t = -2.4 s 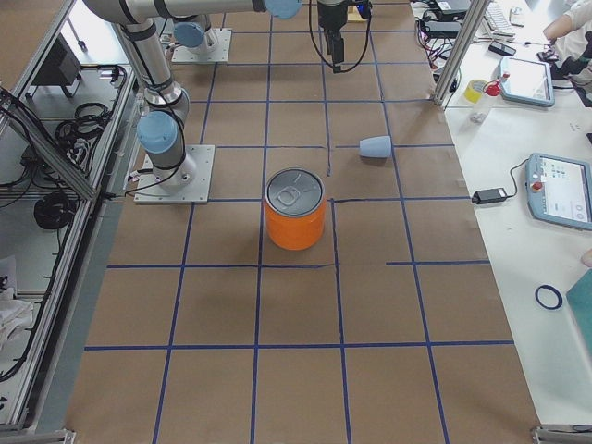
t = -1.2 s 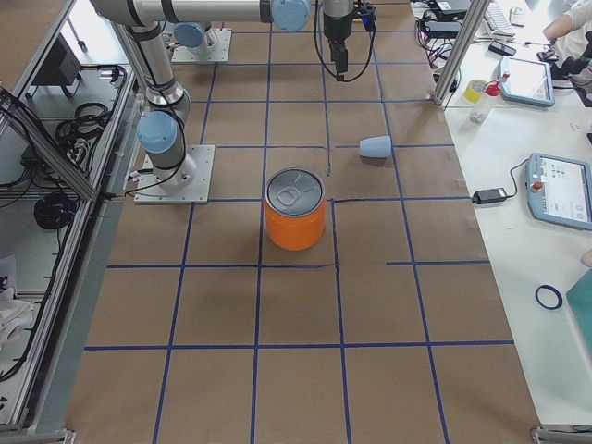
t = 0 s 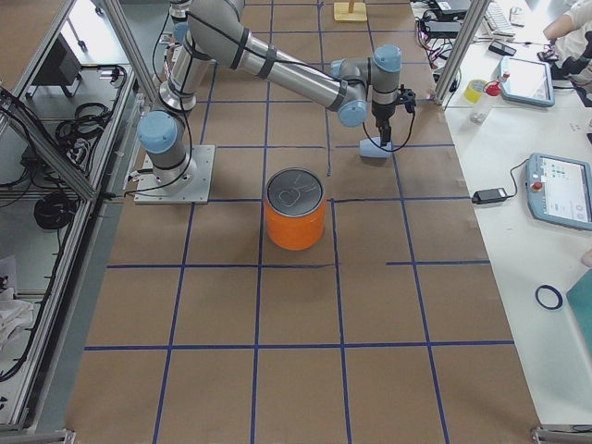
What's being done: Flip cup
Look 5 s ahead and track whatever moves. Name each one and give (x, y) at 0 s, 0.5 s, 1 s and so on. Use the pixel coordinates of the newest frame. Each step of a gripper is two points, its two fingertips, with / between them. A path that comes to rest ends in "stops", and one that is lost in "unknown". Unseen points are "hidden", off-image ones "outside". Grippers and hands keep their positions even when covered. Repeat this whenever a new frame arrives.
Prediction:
light blue cup: (376, 147) (376, 147) (376, 147) (375, 148) (374, 142) (365, 121) (357, 101) (349, 82) (341, 82) (333, 81) (331, 81)
left gripper: (386, 148)/(384, 137) (386, 154)/(384, 141) (386, 157)/(384, 144) (385, 157)/(384, 146) (384, 151)/(382, 141) (375, 126)/(371, 117) (366, 102)/(360, 94) (357, 79)/(349, 73) (349, 77)/(339, 74) (340, 76)/(330, 74) (338, 76)/(326, 74)

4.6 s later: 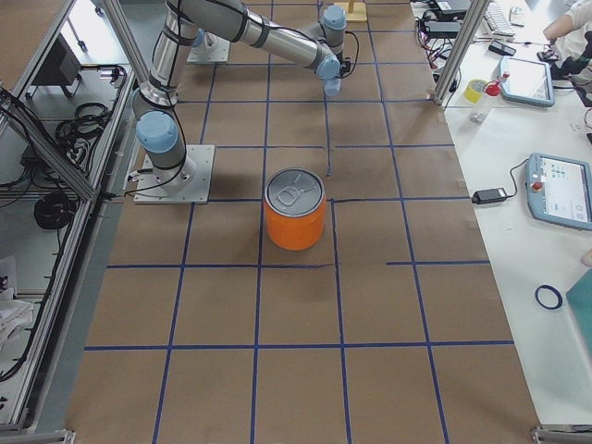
left gripper: (339, 76)/(328, 74) (337, 76)/(326, 75) (337, 76)/(324, 74) (337, 75)/(322, 73) (341, 70)/(326, 68) (348, 65)/(331, 63) (355, 61)/(336, 57) (362, 59)/(340, 51) (361, 59)/(340, 49) (349, 62)/(337, 53) (337, 65)/(333, 57)

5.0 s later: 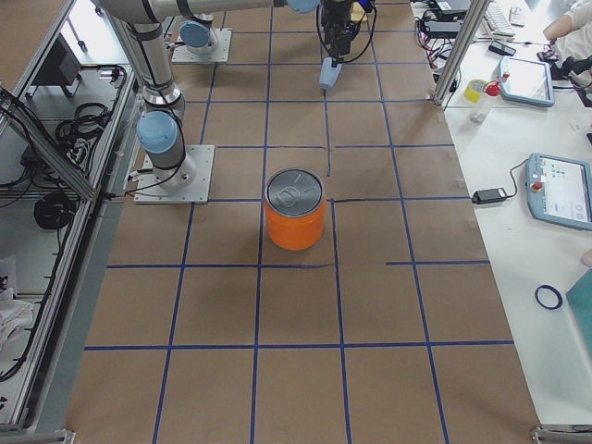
light blue cup: (330, 73) (346, 56) (359, 39) (368, 24) (363, 28) (357, 33) (354, 35) stops
left gripper: (338, 65)/(333, 57) (328, 63)/(326, 55) (325, 62)/(324, 53) (324, 59)/(323, 51) (324, 60)/(323, 52) (324, 61)/(323, 53) (325, 63)/(324, 55) (326, 66)/(326, 58) stops
right gripper: (336, 66)/(331, 59) (351, 51)/(348, 44) (361, 37)/(359, 30) (367, 26)/(366, 19) (362, 30)/(361, 23) (356, 35)/(355, 28) (354, 35)/(353, 27) (356, 28)/(354, 20) (357, 21)/(355, 12) outside outside

